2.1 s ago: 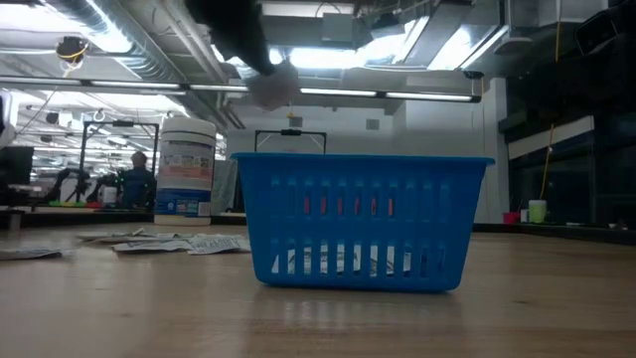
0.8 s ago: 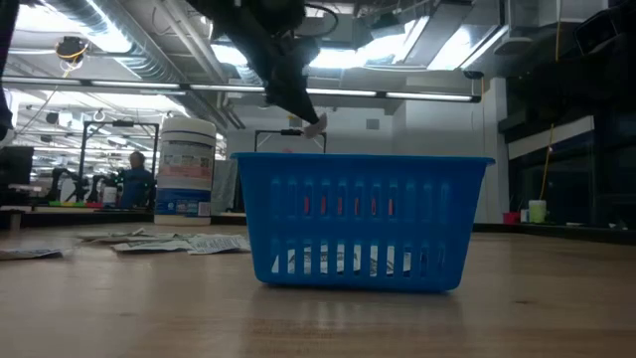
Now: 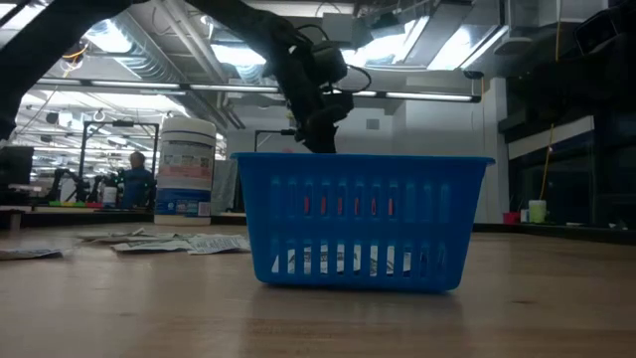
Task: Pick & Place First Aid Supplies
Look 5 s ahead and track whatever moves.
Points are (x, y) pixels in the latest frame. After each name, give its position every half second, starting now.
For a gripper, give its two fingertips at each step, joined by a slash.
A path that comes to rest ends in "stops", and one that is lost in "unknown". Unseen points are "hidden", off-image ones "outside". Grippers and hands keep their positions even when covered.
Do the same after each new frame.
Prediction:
robot's left gripper: (337, 169)/(337, 169) (327, 171)/(329, 172) (327, 155)/(331, 154) (338, 91)/(338, 86) (339, 51)/(335, 42) (335, 37)/(334, 24) (306, 0)/outside (195, 98)/(184, 86) (111, 109)/(84, 99) (12, 178)/outside (18, 247)/outside

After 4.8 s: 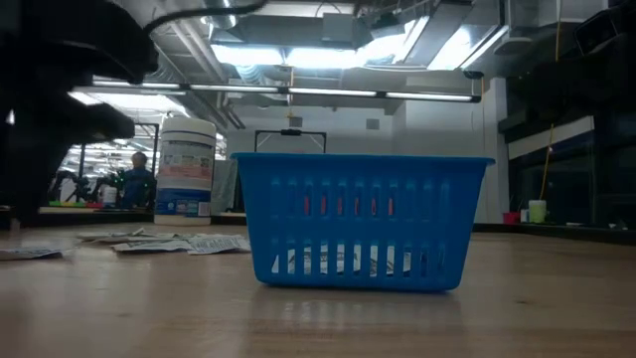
flat white packet: (28, 254) (35, 253) (35, 243) (73, 212) (167, 150) (253, 98) (301, 96) (310, 120) (333, 135) hidden hidden
robot's left gripper: (19, 218)/outside (29, 269)/outside (20, 275)/(20, 275) (54, 180)/(54, 180) (187, 92)/(187, 92) (270, 74)/(270, 74) (314, 81)/(314, 81) (320, 104)/(320, 104) (347, 121)/(347, 121) (354, 138)/(354, 138) (342, 167)/(342, 167)

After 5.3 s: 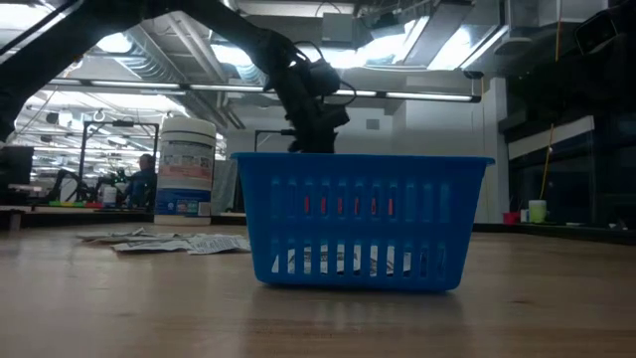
long wrapped bandage: (145, 239) (145, 239) (145, 239) (145, 239) (145, 239) (145, 239) (145, 239) (145, 239) (146, 239) (155, 232) (187, 193)
robot's left gripper: (334, 174)/(336, 173) (330, 167)/(336, 164) (331, 153)/(334, 149) (296, 133)/(293, 130) (228, 125)/(220, 118) (137, 148)/(118, 141) (119, 198)/(100, 196) (122, 233)/(105, 235) (118, 254)/(107, 256) (120, 250)/(119, 250) (160, 197)/(160, 197)

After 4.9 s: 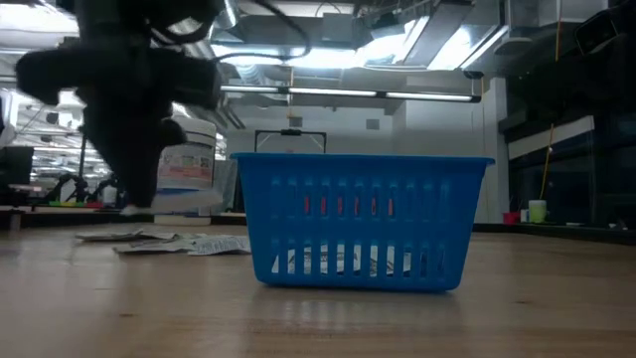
long wrapped bandage: (172, 204) (248, 151) (289, 126) hidden hidden hidden hidden hidden hidden hidden hidden
robot's left gripper: (146, 208)/(146, 208) (231, 156)/(231, 156) (278, 130)/(278, 130) (302, 125)/(302, 125) (338, 159)/(338, 159) (328, 187)/(328, 187) (323, 191)/(323, 189) (318, 161)/(317, 159) (286, 123)/(281, 119) (225, 86)/(214, 74) (170, 87)/(160, 78)

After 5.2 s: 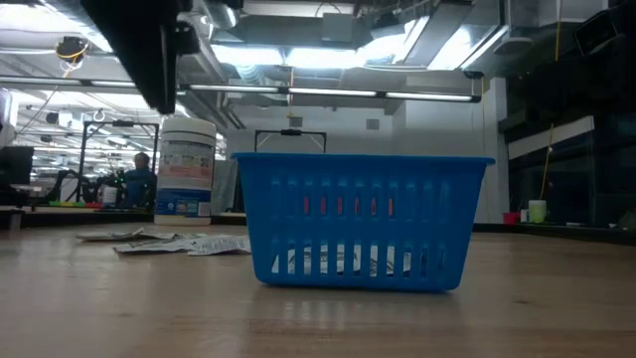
large printed white packet: (153, 246) (153, 246) (153, 246) (153, 246) (154, 244) (154, 228) (179, 197) (248, 172) (317, 146) (360, 229) (356, 259)
robot's left gripper: (166, 115)/(157, 108) (144, 195)/(130, 194) (130, 230)/(111, 233) (170, 234)/(159, 238) (160, 259)/(147, 268) (151, 259)/(151, 259) (194, 161)/(193, 161) (304, 56)/(304, 55) (371, 66)/(371, 64) (363, 132)/(361, 125) (359, 101)/(355, 81)

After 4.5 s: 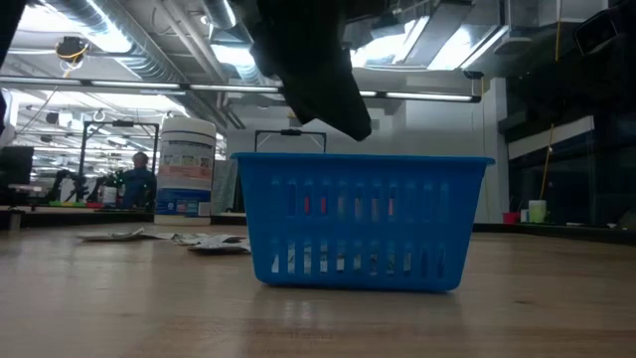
large printed white packet: (360, 229) (356, 259) stops
crinkled white sachet: (110, 236) (110, 236) (110, 236) (110, 236) (110, 236) (110, 236) (110, 236) (110, 236) (119, 232) (125, 216) (151, 166)
robot's left gripper: (363, 132)/(361, 125) (359, 101)/(355, 81) (272, 96)/(266, 84) (187, 150)/(184, 144) (110, 203)/(104, 205) (116, 222)/(108, 224) (118, 223)/(107, 225) (114, 242)/(104, 247) (114, 245)/(109, 247) (124, 230)/(123, 231) (178, 150)/(177, 149)

